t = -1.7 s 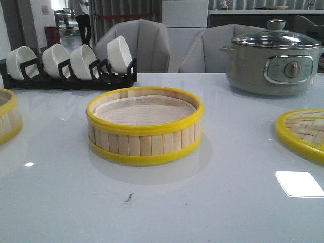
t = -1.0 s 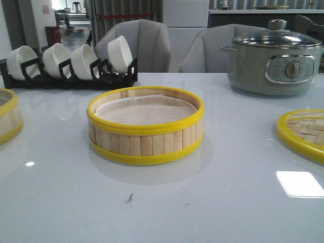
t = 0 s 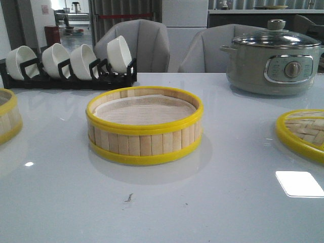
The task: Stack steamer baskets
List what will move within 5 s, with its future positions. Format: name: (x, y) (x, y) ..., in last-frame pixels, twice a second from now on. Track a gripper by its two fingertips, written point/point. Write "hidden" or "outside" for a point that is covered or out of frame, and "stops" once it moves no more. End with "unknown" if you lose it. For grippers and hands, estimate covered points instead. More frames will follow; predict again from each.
bamboo steamer basket with yellow rims: (9, 116) (9, 116) (9, 116) (9, 116) (9, 116) (9, 116) (9, 115) (10, 112) (13, 108) (80, 52) (142, 78)
robot's left gripper: outside outside outside outside (1, 101)/(23, 102) (11, 125)/(32, 126) (12, 127)/(33, 128) (16, 131)/(31, 132) (25, 119)/(31, 119) (113, 46)/(119, 47) (204, 89)/(211, 92)

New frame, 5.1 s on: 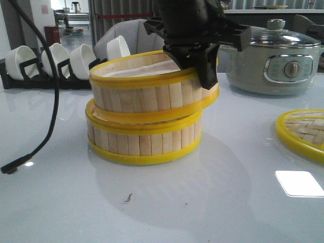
bamboo steamer basket with yellow rims: (154, 87) (149, 84) (145, 82) (140, 83) (138, 89) (140, 93) (142, 94) (138, 89) (137, 88) (138, 89) (140, 90)
robot's left gripper: (205, 97)/(212, 99) (192, 98)/(198, 101) (194, 97)/(200, 100) (190, 98)/(196, 101) (188, 105)/(195, 109) (190, 105)/(198, 108) (188, 99)/(204, 107) (175, 30)/(180, 32) (166, 23)/(172, 24) (167, 65)/(172, 67) (173, 82)/(177, 84)

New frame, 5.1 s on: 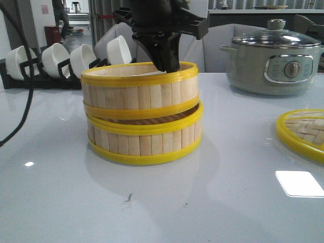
robot's left gripper: (173, 84)/(178, 86) (176, 90)/(181, 91) (177, 89)/(182, 90) (154, 18)/(159, 19) outside outside stops

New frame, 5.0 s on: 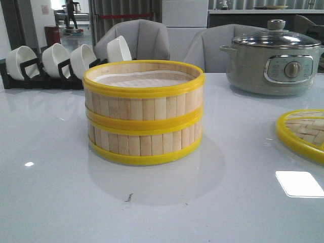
woven steamer lid with yellow rim: (305, 135) (305, 135) (305, 135) (305, 135) (305, 135) (305, 135) (305, 135) (305, 135) (304, 130) (282, 74) (207, 27)
robot's right gripper: outside outside outside outside outside outside outside outside outside (306, 42)/(320, 42) outside

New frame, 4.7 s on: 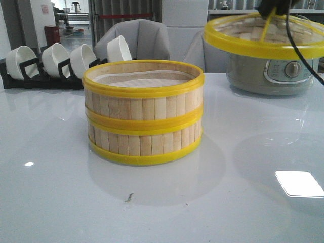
woven steamer lid with yellow rim: (268, 36) (178, 32) (143, 61) (143, 66) (143, 69) (143, 72) stops
robot's right gripper: (277, 4)/(290, 4) (176, 6)/(188, 6) (152, 33)/(164, 33) (152, 39)/(164, 38) (151, 41)/(162, 41) (149, 43)/(164, 43) (149, 8)/(165, 9) outside outside outside outside

